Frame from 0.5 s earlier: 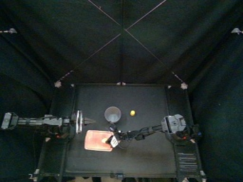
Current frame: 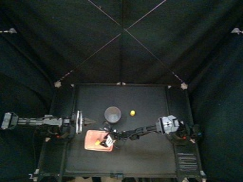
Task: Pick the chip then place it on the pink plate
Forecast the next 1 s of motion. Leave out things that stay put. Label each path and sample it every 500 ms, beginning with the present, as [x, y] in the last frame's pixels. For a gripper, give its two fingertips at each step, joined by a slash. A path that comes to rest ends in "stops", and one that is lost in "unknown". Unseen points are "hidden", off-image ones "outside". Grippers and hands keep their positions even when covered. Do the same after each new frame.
right gripper: [99, 144]/[104, 138] [106, 141]/[109, 134] [126, 131]/[126, 122]

